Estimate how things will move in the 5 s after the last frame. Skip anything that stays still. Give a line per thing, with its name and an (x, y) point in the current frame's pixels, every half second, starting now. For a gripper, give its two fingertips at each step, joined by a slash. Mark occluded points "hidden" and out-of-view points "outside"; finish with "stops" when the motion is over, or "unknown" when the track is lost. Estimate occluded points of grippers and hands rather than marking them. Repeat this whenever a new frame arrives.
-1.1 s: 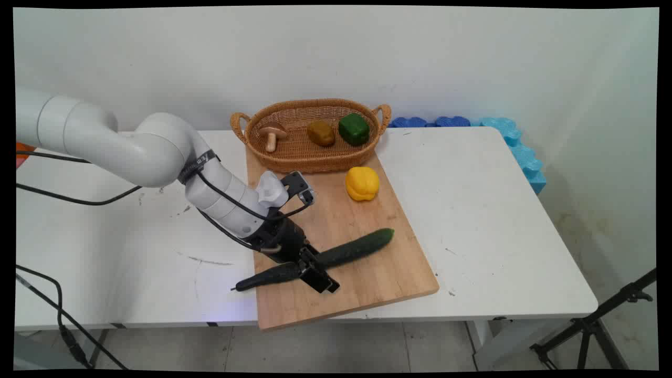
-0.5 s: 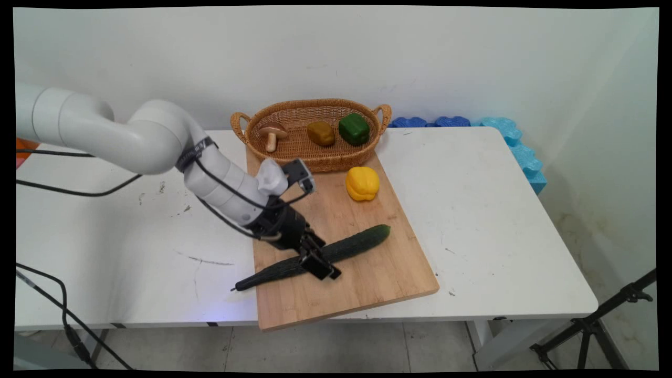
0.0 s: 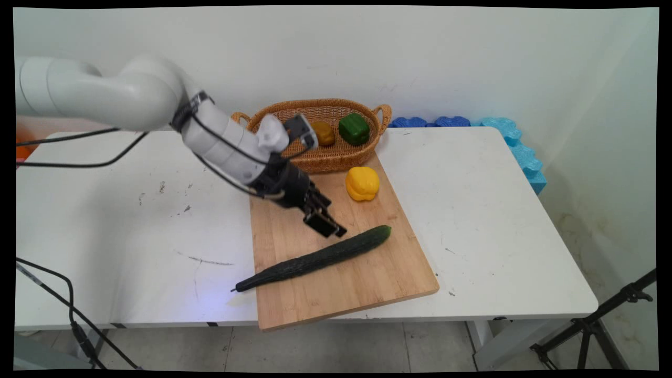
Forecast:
black robot gripper: (340, 234)/(329, 206) (340, 186)/(329, 159) (337, 145)/(329, 119) (329, 128)/(324, 102) (320, 125)/(319, 99) (316, 134)/(321, 107) (315, 143)/(324, 116) (316, 145)/(325, 124) (316, 144)/(324, 125) (315, 141)/(322, 122) (314, 139)/(319, 119)

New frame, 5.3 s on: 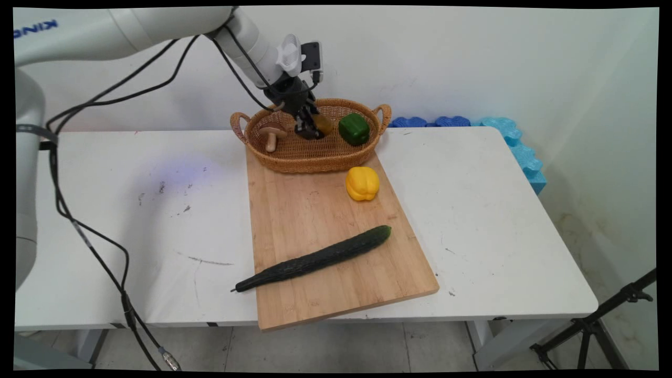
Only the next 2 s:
brown potato: (315, 125) (316, 144) (318, 166) (321, 188) (324, 204)
black robot gripper: (314, 138)/(317, 118) (318, 155)/(317, 136) (323, 175)/(318, 157) (326, 197)/(321, 179) (330, 213)/(323, 195)

